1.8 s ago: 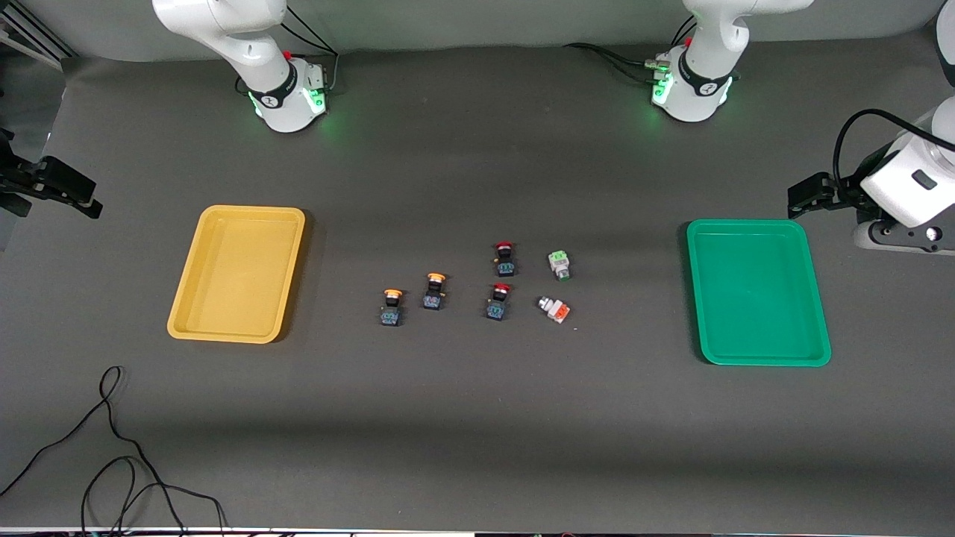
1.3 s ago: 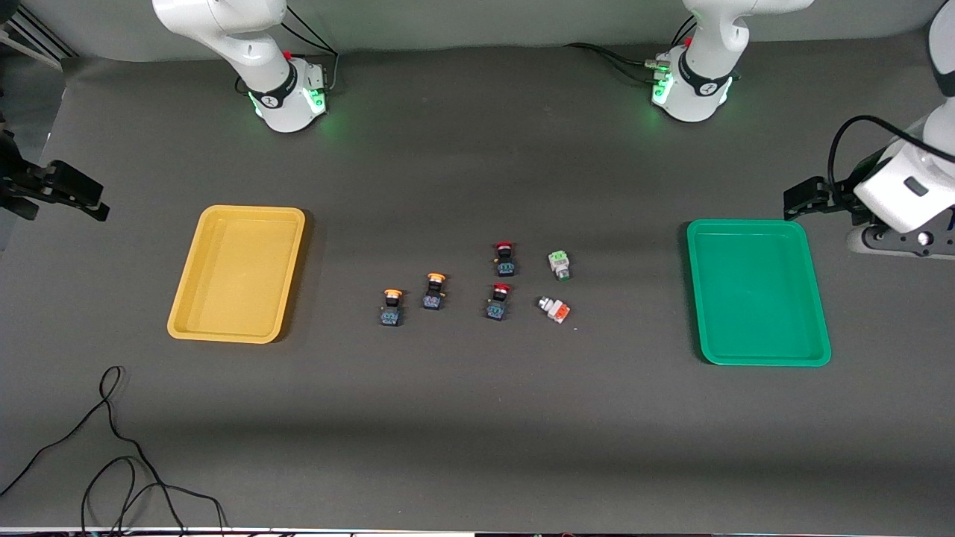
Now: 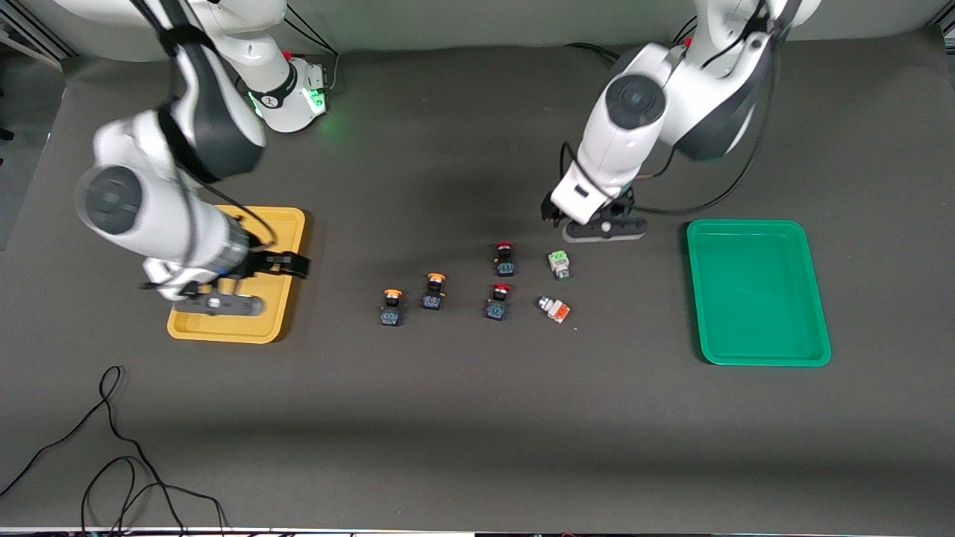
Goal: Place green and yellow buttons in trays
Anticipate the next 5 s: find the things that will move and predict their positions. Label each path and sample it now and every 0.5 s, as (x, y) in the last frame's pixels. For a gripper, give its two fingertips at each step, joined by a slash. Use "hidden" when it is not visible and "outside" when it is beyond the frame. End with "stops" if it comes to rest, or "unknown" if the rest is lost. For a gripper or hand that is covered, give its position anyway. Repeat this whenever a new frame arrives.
yellow-capped button with blue base: (391, 307) (391, 307) (391, 307) (390, 308) (384, 314) (343, 312) (264, 298) (243, 289) (261, 288) stops
white and green button: (560, 264) hidden hidden hidden hidden (663, 264) (751, 278) (742, 288) (734, 289) stops
robot's left gripper: (557, 223)/(603, 220) (542, 252)/(581, 249) (542, 263)/(578, 256) (553, 265)/(569, 262) (566, 273)/(583, 269) (662, 265)/(682, 261) (751, 277)/(771, 275) (731, 286)/(748, 286) (734, 289)/(770, 289) (759, 290)/(807, 285) (632, 292)/(675, 275)
robot's right gripper: (253, 272)/(300, 274) (320, 294)/(362, 294) (357, 312)/(395, 312) (374, 313)/(409, 312) (383, 319)/(399, 321) (341, 319)/(359, 321) (234, 300)/(254, 300) (239, 297)/(256, 295) (260, 292)/(276, 291) (233, 296)/(264, 295) (219, 294)/(261, 292)

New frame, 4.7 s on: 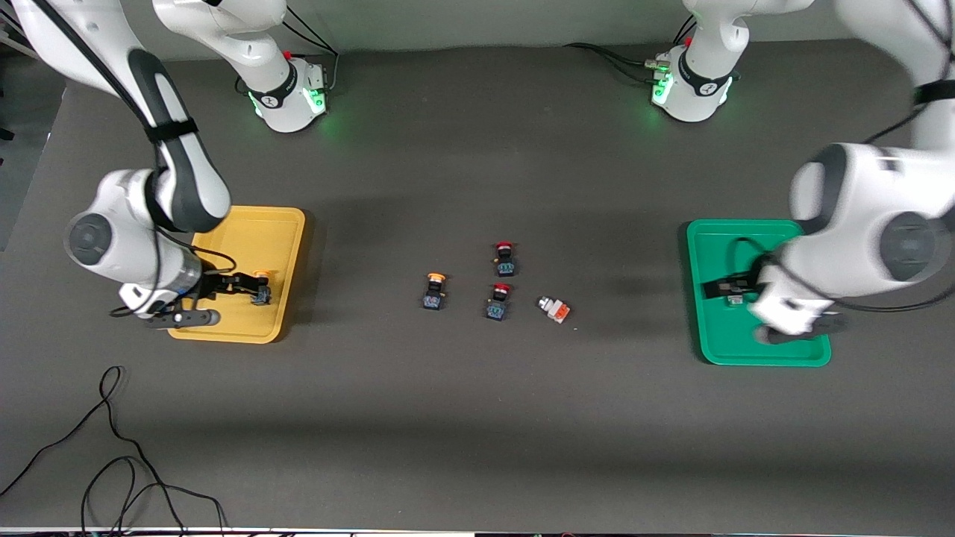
yellow-capped button with dark base: (434, 291) (434, 291) hidden hidden hidden (438, 291) (440, 292) (442, 292) (395, 291) (319, 290) (244, 288)
white and orange button: (554, 309) (554, 309) (554, 309) (554, 309) (554, 308) (559, 308) (626, 288) (747, 272) (795, 271) (788, 276) (780, 281)
robot's left gripper: (709, 291)/(755, 281) (590, 296)/(627, 270) (558, 306)/(588, 276) (551, 319)/(577, 292) (553, 321)/(572, 300) (558, 321)/(569, 309) (613, 306)/(630, 295) (754, 286)/(774, 281) (794, 289)/(813, 288) (778, 288)/(795, 288) (788, 291)/(830, 292)
robot's right gripper: (215, 296)/(254, 293) (266, 290)/(308, 291) (354, 295)/(395, 299) (408, 303)/(446, 308) (427, 314)/(445, 317) (416, 324)/(417, 324) (416, 300)/(442, 303) (417, 290)/(454, 293) (425, 295)/(447, 296) (377, 301)/(396, 301) (239, 287)/(261, 285)

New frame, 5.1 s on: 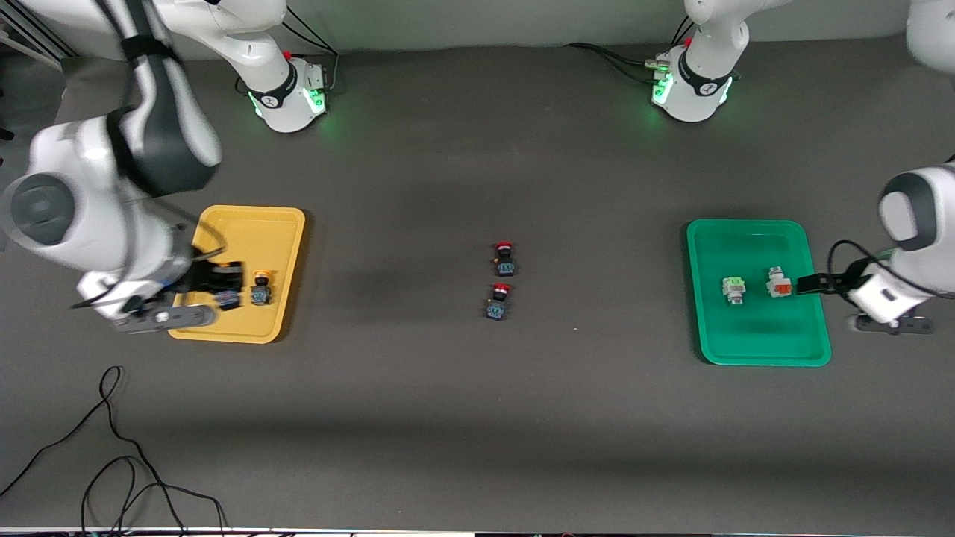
robot's left gripper: (799, 290)/(843, 291) (835, 262)/(889, 265) (813, 236)/(872, 241) (790, 219)/(852, 224) (792, 218)/(853, 223) (792, 216)/(854, 221) (798, 212)/(861, 217) stops
robot's right gripper: (218, 289)/(241, 287) (172, 293)/(191, 289) (217, 294)/(234, 291) (207, 300)/(237, 294) (115, 297)/(164, 287) (16, 249)/(74, 240) outside/(62, 179) (9, 191)/(74, 193) outside/(43, 195) (9, 185)/(66, 187) (37, 183)/(94, 183)

